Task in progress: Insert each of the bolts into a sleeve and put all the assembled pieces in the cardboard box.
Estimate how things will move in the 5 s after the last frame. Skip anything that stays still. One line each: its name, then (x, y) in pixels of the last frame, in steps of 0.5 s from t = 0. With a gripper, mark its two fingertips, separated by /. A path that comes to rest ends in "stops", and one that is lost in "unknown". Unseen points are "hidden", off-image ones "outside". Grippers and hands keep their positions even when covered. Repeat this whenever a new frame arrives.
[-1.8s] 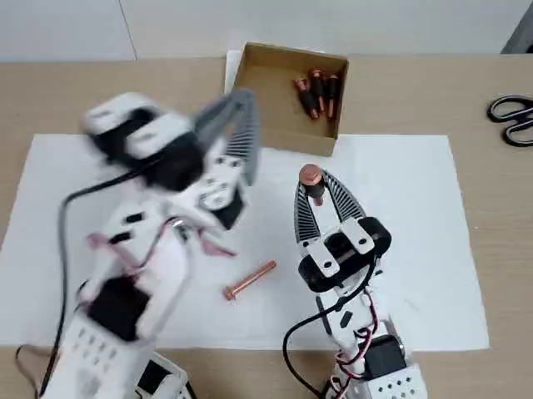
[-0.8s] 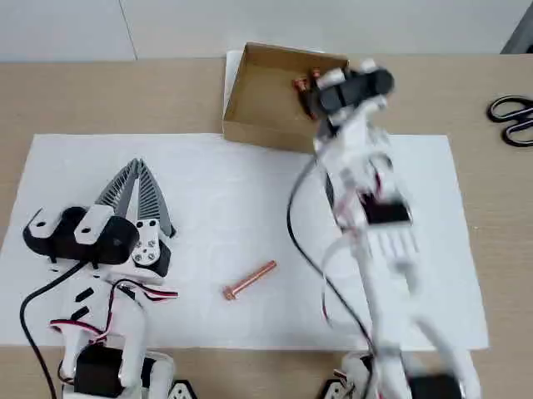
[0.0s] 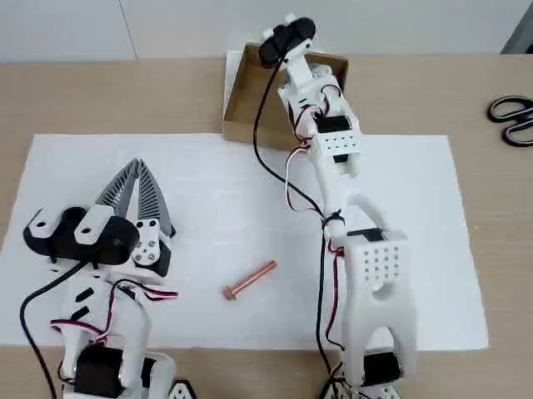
left gripper: (136, 159)/(142, 160) (136, 159)/(142, 160) (136, 159)/(142, 160) (136, 159)/(142, 160) (136, 159)/(142, 160) (140, 162)/(146, 163) (132, 169)/(139, 170) (67, 188)/(73, 187) (11, 233)/(18, 231) (7, 248)/(13, 246) (7, 248)/(13, 246)
right gripper: (289, 90)/(306, 84) (284, 93)/(302, 87) (280, 97)/(300, 89) (273, 107)/(296, 97) (261, 128)/(284, 121) (256, 165)/(278, 157) (254, 203)/(274, 195) (203, 221)/(221, 208) (171, 230)/(190, 214) (154, 236)/(173, 218) (154, 233)/(172, 218)

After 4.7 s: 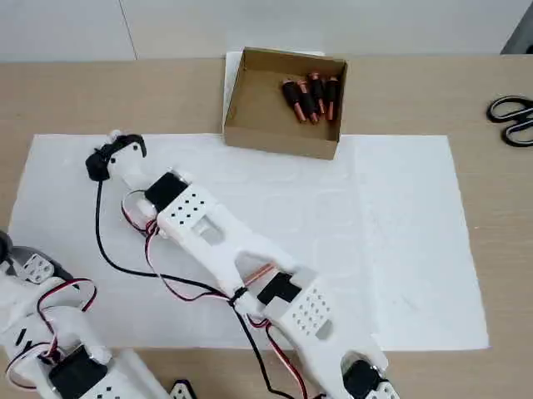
left gripper: (7, 248)/(13, 246) (7, 248)/(13, 246) (7, 248)/(13, 246) (27, 233)/(34, 232) (62, 208)/(68, 208) (96, 187)/(103, 187) (126, 182)/(132, 182) (128, 185)/(134, 185) (135, 198)/(141, 198) (171, 222)/(177, 223) (222, 222)/(229, 229)
right gripper: (153, 234)/(173, 218) (155, 232)/(171, 219) (161, 225)/(176, 213) (183, 207)/(199, 197) (215, 184)/(232, 175) (264, 158)/(283, 152) (364, 136)/(385, 137) (373, 177)/(396, 177) (352, 208)/(373, 203) (355, 220)/(376, 214) (368, 224)/(390, 221)

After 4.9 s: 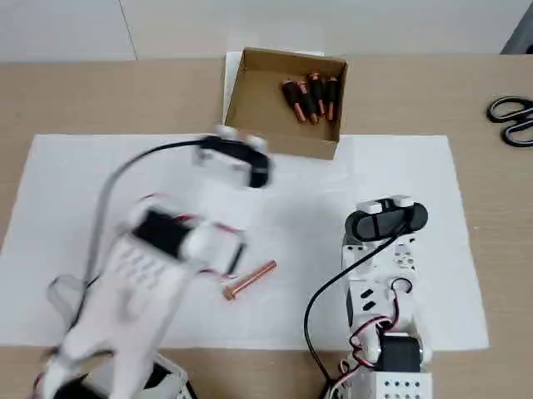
copper bolt: (249, 280) (249, 280) (249, 280) (249, 280) (249, 280) (250, 282) (262, 266) (248, 241) (232, 224) stops
left gripper: (218, 218)/(225, 223) (237, 241)/(247, 254) (236, 263)/(249, 288) (233, 273)/(246, 301) (232, 275)/(247, 302) (234, 282)/(245, 306) (249, 267)/(256, 283) (234, 239)/(237, 252) (217, 219)/(218, 232) (219, 213)/(222, 230) (219, 200)/(230, 215)
right gripper: (365, 224)/(386, 220) (381, 226)/(403, 224) (386, 226)/(407, 225) stops

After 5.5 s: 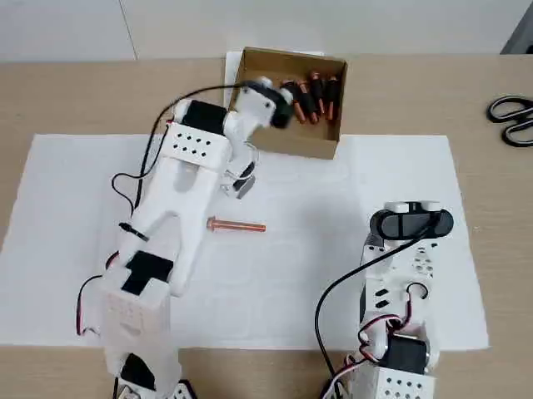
copper bolt: (236, 225) (236, 225) (236, 225) (236, 225) (233, 221) (236, 186) (262, 148) (293, 81) (325, 57) (328, 71) (331, 85)
black sleeve: hidden hidden hidden hidden hidden hidden (347, 182) (346, 175) (329, 180) stops
left gripper: (220, 186)/(239, 199) (219, 209)/(238, 219) (224, 213)/(228, 230) (227, 216)/(223, 239) (231, 214)/(226, 231) (235, 180)/(229, 194) (257, 145)/(261, 149) (290, 86)/(301, 86) (320, 66)/(337, 67) (323, 80)/(340, 81) (325, 94)/(343, 95)
right gripper: (386, 226)/(407, 225) (386, 226)/(407, 225) (386, 226)/(407, 225) (386, 226)/(407, 225) (386, 226)/(407, 225) (379, 221)/(401, 219) (351, 197)/(373, 192) (335, 175)/(357, 169) (316, 183)/(339, 173) stops

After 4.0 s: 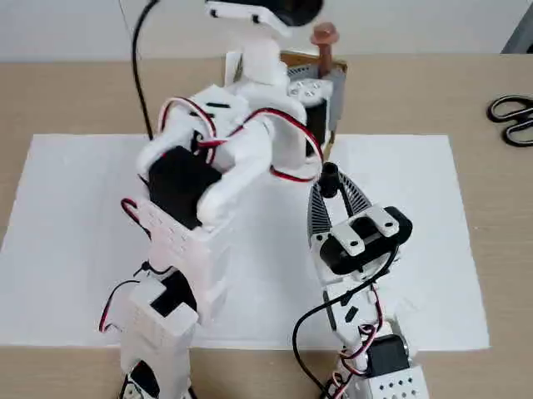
copper bolt: (325, 57) (328, 71) (331, 85) (335, 99) (319, 109) (317, 121) (319, 133) (320, 142) (319, 157) (329, 178) (349, 183)
black sleeve: (329, 180) (329, 180) (329, 180) (329, 180) (329, 180) (330, 179) hidden hidden hidden hidden (353, 192)
left gripper: (320, 66)/(337, 67) (323, 80)/(340, 81) (325, 94)/(343, 95) (328, 108)/(346, 109) (314, 114)/(332, 117) (311, 126)/(329, 129) (314, 137)/(332, 140) (315, 145)/(332, 148) (307, 150)/(338, 159) (274, 156)/(316, 170) (217, 160)/(231, 165)
right gripper: (316, 183)/(339, 173) (316, 183)/(339, 173) (316, 183)/(339, 173) (316, 183)/(339, 173) (316, 183)/(339, 173) (318, 181)/(340, 171) (316, 180)/(338, 170) (314, 179)/(335, 170) (312, 179)/(334, 170) (319, 182)/(341, 174) (336, 190)/(359, 183)

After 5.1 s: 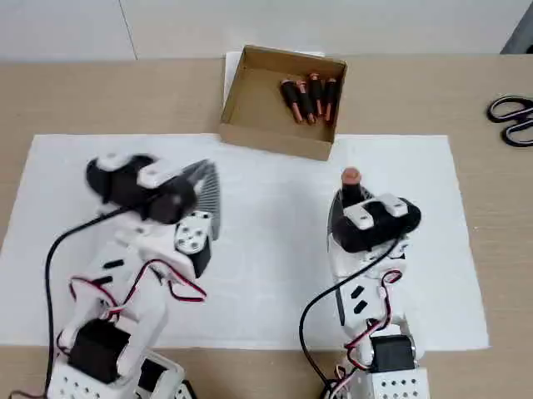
copper bolt: (353, 185) hidden hidden hidden hidden hidden hidden hidden (277, 112) stops
black sleeve: (353, 192) hidden hidden hidden hidden hidden hidden hidden (273, 105) stops
cardboard box: (284, 102) (284, 102) (284, 102) (284, 102) (284, 102) (284, 102) (283, 103) (283, 106) (283, 113) stops
left gripper: (206, 160)/(214, 164) (194, 167)/(201, 170) (182, 174)/(189, 175) (170, 180)/(176, 181) (173, 183)/(179, 184) stops
right gripper: (340, 191)/(363, 185) (329, 158)/(350, 153) (318, 126)/(338, 121) (306, 93)/(325, 88) (280, 98)/(298, 90) (269, 102)/(289, 94) (264, 106)/(293, 93) (269, 122)/(295, 112) (283, 142)/(307, 136) (291, 124)/(315, 119) (308, 111)/(331, 108)

